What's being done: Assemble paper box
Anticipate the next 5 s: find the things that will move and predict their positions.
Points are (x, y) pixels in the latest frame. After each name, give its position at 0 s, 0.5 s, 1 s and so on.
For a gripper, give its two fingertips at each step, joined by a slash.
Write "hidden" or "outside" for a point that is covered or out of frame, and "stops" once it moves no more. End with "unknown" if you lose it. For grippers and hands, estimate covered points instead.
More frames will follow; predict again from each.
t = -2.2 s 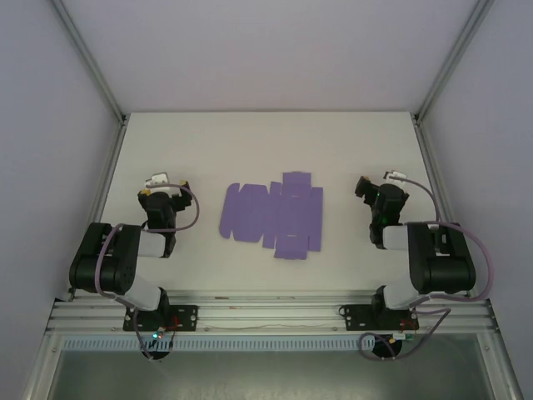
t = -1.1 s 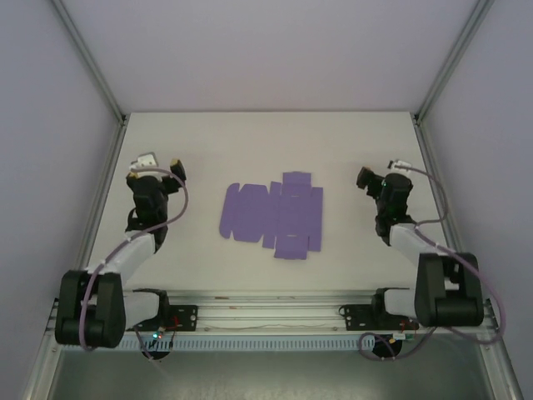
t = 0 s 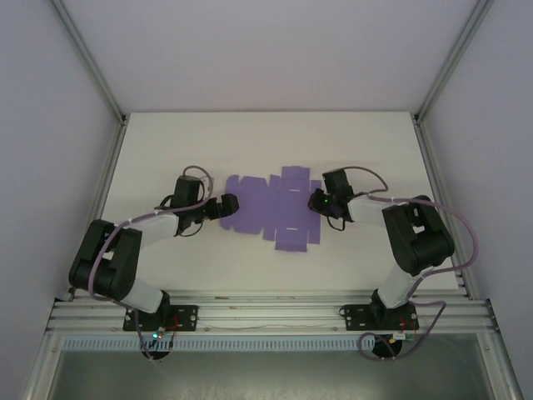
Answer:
purple paper box blank: (273, 208) (274, 200) (276, 193) (268, 170) (261, 151) (261, 150) (273, 169) (272, 204) (264, 222) (259, 226) (257, 223)
robot's left gripper: (216, 208)/(238, 204) (236, 203)/(245, 201) (242, 189)/(243, 189) (223, 165)/(224, 165) (222, 166)/(222, 166) (219, 165)/(219, 165) (200, 179)/(217, 172) (179, 202)/(204, 191) (201, 195)/(223, 185) (232, 175)/(251, 168) (242, 185)/(260, 179)
robot's right gripper: (307, 204)/(311, 205) (306, 203)/(309, 203) (306, 193)/(326, 193) (311, 182)/(328, 175) (309, 167)/(321, 161) (313, 159)/(315, 158) (314, 168)/(314, 168) (300, 189)/(300, 189) (274, 197)/(274, 197) (268, 195)/(268, 194) (269, 190)/(269, 190)

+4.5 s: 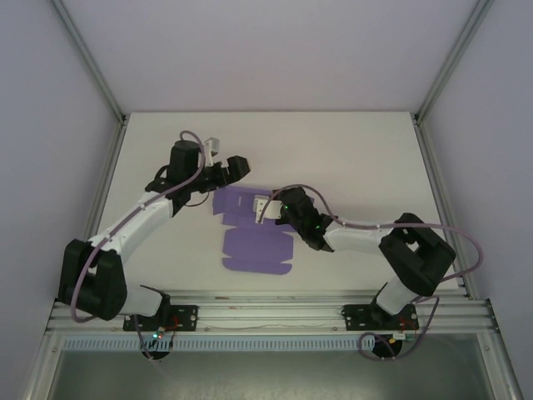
purple paper box blank: (259, 226) (257, 223) (255, 221) (252, 217) (252, 217) (253, 219) (251, 220) (248, 220) (245, 222) (247, 223) (253, 222)
robot's left gripper: (231, 175)/(250, 168) (242, 185)/(260, 179) (248, 185)/(259, 179) (259, 185)/(262, 183) (253, 187)/(263, 181) (188, 207)/(214, 197) (185, 218)/(209, 209) (196, 211)/(219, 204) (212, 206)/(231, 204) (227, 207)/(234, 207) (233, 205)/(234, 205)

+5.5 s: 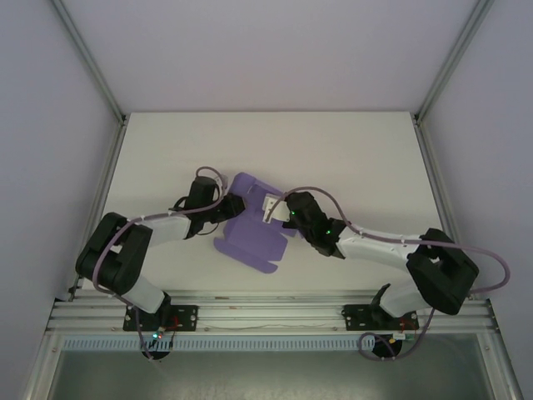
purple paper box blank: (260, 221) (273, 219) stops
robot's left gripper: (243, 205)/(246, 204) (219, 204)/(242, 198) (186, 184)/(212, 174) (218, 191)/(234, 188) (235, 207)/(247, 207) (238, 204)/(248, 207) (244, 199)/(255, 203) (250, 196)/(261, 202) (254, 197)/(263, 203) (260, 194)/(264, 196) (251, 191)/(258, 193)

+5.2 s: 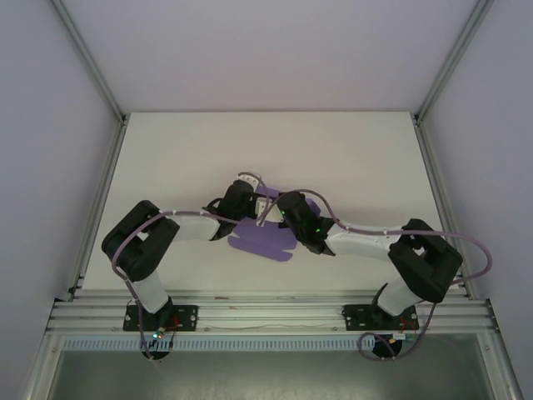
robot's left gripper: (253, 192)/(257, 194) (255, 191)/(256, 191) (243, 194)/(255, 197) (242, 201)/(256, 206) (240, 203)/(249, 206) (251, 195)/(252, 195) (255, 195)/(256, 195) (266, 199)/(267, 200) (266, 199)/(267, 200) (260, 200)/(265, 204) (261, 199)/(264, 201)
robot's right gripper: (275, 198)/(275, 198) (275, 197)/(275, 197) (274, 198)/(274, 198) (273, 199)/(273, 199) (272, 199)/(272, 199) (272, 199)/(272, 198) (276, 203)/(287, 185) (283, 174)/(284, 174) (269, 198)/(269, 198) (269, 195)/(270, 195) (265, 199)/(266, 198)

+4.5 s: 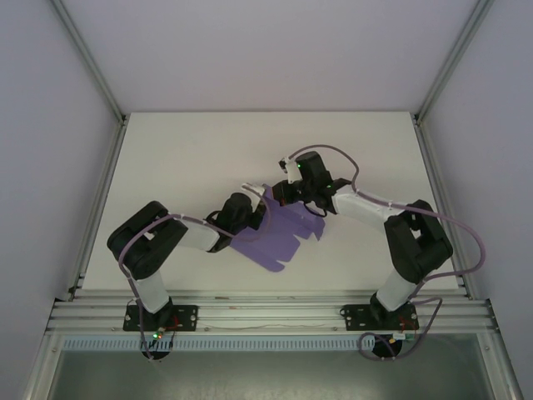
purple paper box blank: (272, 227) (271, 227) (277, 222) (277, 220) (277, 221) (278, 219) (273, 210) stops
robot's left gripper: (260, 201)/(265, 204) (261, 199)/(263, 200) (261, 192)/(263, 193) (250, 195)/(258, 196) (249, 198)/(260, 200) (260, 195)/(261, 195) (249, 183)/(250, 183) (245, 186)/(246, 187) stops
robot's right gripper: (269, 195)/(270, 195) (265, 199)/(266, 198) (267, 194)/(267, 194) (265, 196)/(265, 196) (265, 198)/(265, 198) (273, 193)/(283, 189) (301, 189)/(330, 178) (286, 189)/(312, 180) (283, 181)/(312, 181) (316, 196)/(346, 197) (311, 209)/(341, 207)

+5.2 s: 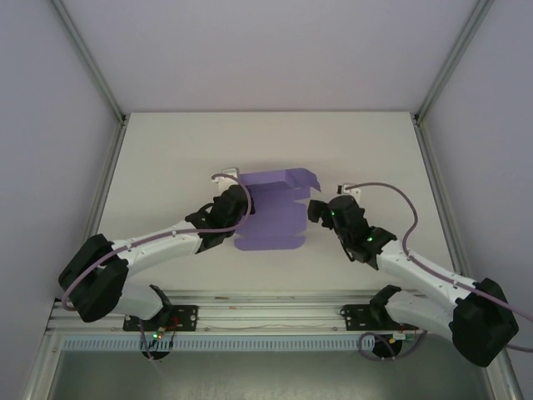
robot's right gripper: (310, 208)/(339, 205) (290, 197)/(317, 191) (301, 193)/(330, 188) (300, 194)/(329, 188) (285, 191)/(313, 184) (282, 188)/(286, 188) (290, 188)/(306, 187) (324, 181)/(348, 177) (299, 189)/(312, 181) (282, 197)/(291, 188) (278, 177)/(287, 170)

